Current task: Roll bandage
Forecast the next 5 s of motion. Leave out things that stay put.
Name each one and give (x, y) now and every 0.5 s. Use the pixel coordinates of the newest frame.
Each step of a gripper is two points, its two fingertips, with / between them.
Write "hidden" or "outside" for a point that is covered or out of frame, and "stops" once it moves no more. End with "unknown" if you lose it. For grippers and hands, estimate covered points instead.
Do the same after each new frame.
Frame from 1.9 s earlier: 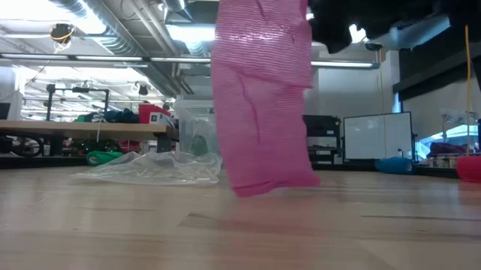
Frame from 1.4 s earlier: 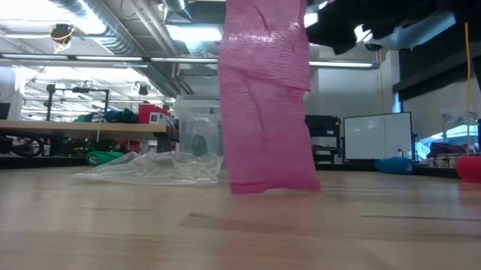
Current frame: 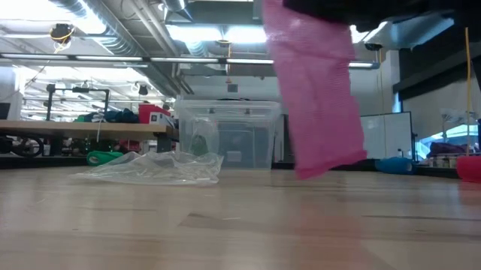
pink bandage: (316, 79) (369, 38) (425, 9) hidden hidden hidden hidden hidden hidden hidden hidden
robot's right gripper: (286, 6)/(286, 6) outside outside outside outside outside outside outside outside outside outside

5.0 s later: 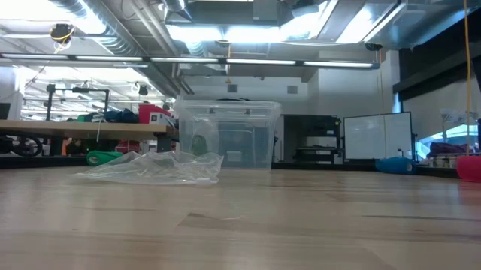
pink bandage: hidden hidden (292, 12) hidden (330, 6) (333, 15) (332, 52) (310, 29) (305, 24) stops
robot's right gripper: outside (259, 30)/(259, 30) (269, 10)/(265, 32) outside outside outside outside/(346, 3) outside outside outside outside

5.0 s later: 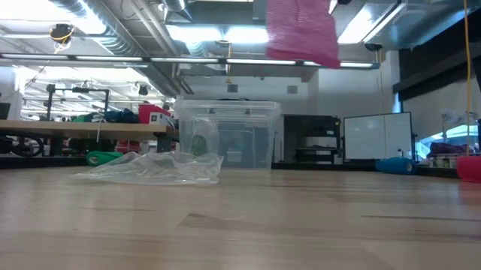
pink bandage: (301, 22) (310, 19) (319, 16) (344, 4) hidden hidden hidden hidden hidden hidden (283, 12)
robot's right gripper: outside outside outside outside outside outside outside outside outside outside outside/(257, 3)

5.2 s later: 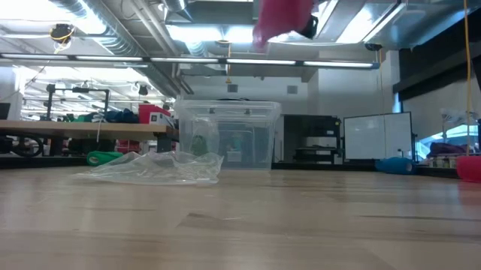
pink bandage: (283, 12) (288, 27) (293, 42) (295, 56) (282, 74) (278, 61) (288, 30) (297, 20) (307, 13) (317, 6) (322, 7)
robot's left gripper: outside (256, 29)/(256, 29) (253, 26)/(253, 26) (253, 25)/(253, 25) (253, 25)/(253, 25) outside outside outside outside outside outside
robot's right gripper: (270, 12)/(272, 34) (243, 7)/(250, 36) outside/(280, 34) (282, 35)/(290, 60) outside/(290, 31) outside/(316, 6) outside outside outside outside outside

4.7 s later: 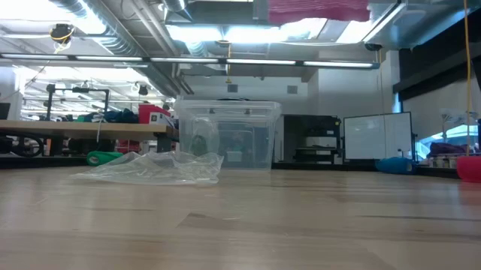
pink bandage: (319, 6) (325, 8) (367, 4) hidden hidden hidden hidden hidden hidden (271, 2) (291, 58)
robot's left gripper: outside outside outside outside outside outside outside outside outside outside (254, 41)/(254, 41)
robot's right gripper: outside outside outside outside outside outside outside outside outside outside (267, 23)/(276, 48)

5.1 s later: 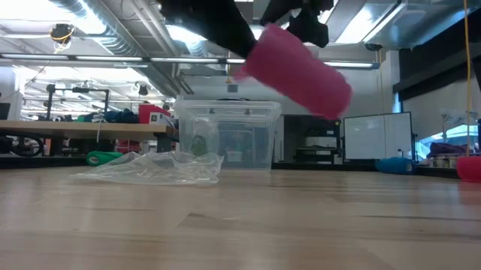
robot's left gripper: (260, 56)/(260, 56) (264, 18)/(264, 18) outside outside outside outside outside outside outside outside outside
robot's right gripper: (264, 26)/(274, 51) outside/(310, 18) outside outside outside outside outside outside outside outside outside

